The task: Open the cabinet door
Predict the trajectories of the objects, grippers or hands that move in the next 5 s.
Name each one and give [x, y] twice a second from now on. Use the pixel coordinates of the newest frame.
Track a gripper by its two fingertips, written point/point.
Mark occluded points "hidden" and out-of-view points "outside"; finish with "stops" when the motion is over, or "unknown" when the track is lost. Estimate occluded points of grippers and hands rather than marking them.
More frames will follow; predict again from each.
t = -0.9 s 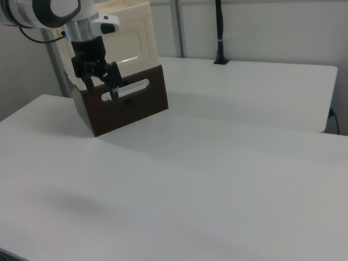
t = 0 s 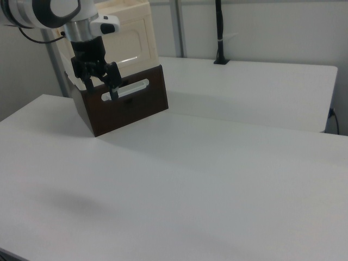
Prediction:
cream cabinet door with orange handle: [116, 48] [116, 48] [116, 48] [116, 48] [116, 48] [116, 47] [115, 47] [115, 47] [118, 47] [123, 48] [132, 50]
gripper: [115, 98]/[93, 92] [115, 82]/[88, 83] [105, 51]/[85, 53] [98, 46]/[86, 46] [93, 50]/[82, 49] [91, 48]/[79, 48] [89, 49]/[80, 48] [87, 49]/[83, 49] [90, 50]/[86, 50] [99, 51]/[96, 51] [134, 53]/[120, 52]

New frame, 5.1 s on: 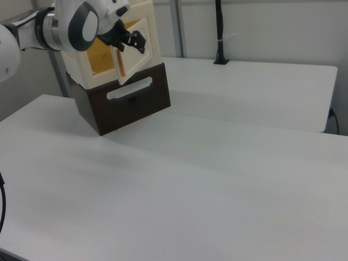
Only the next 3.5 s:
cream cabinet door with orange handle: [133, 50] [136, 50] [138, 50] [140, 50] [151, 49] [162, 48] [164, 47] [165, 46]
gripper: [142, 51]/[124, 50] [161, 51]/[138, 48] [135, 51]/[113, 47] [138, 52]/[119, 45] [157, 55]/[138, 47] [168, 50]/[149, 43] [138, 76]/[119, 72] [109, 95]/[89, 89]

